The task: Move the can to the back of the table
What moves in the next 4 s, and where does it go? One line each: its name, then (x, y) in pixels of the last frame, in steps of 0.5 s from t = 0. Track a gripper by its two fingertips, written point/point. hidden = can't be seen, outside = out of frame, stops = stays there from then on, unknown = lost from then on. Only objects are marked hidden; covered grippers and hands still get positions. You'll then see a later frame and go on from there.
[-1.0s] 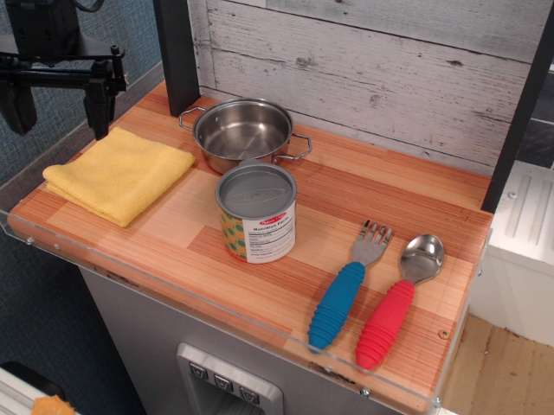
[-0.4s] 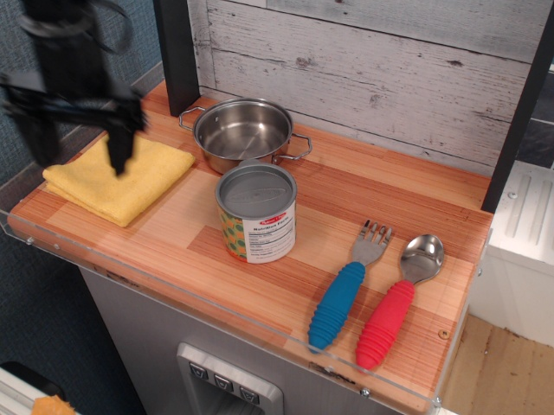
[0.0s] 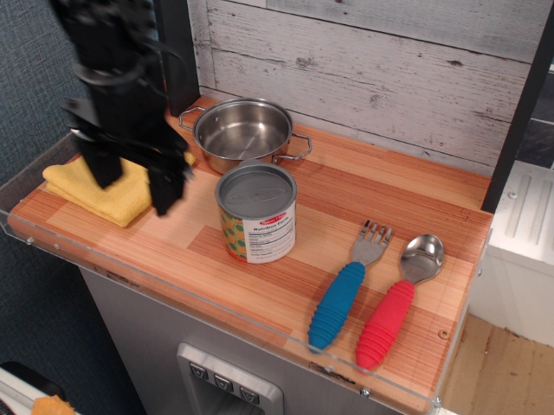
food can with gray lid: (257, 213) (257, 213) (264, 207) (280, 195) (303, 186) (328, 179) (354, 169) (372, 160) (377, 161)
black robot gripper: (106, 187)/(162, 215) (158, 203)/(190, 247) (196, 200)/(225, 243) (222, 188)/(251, 227) (247, 181)/(276, 219) (273, 174)/(302, 211) (301, 164)/(332, 199) (313, 156)/(346, 188) (284, 145)/(325, 176)

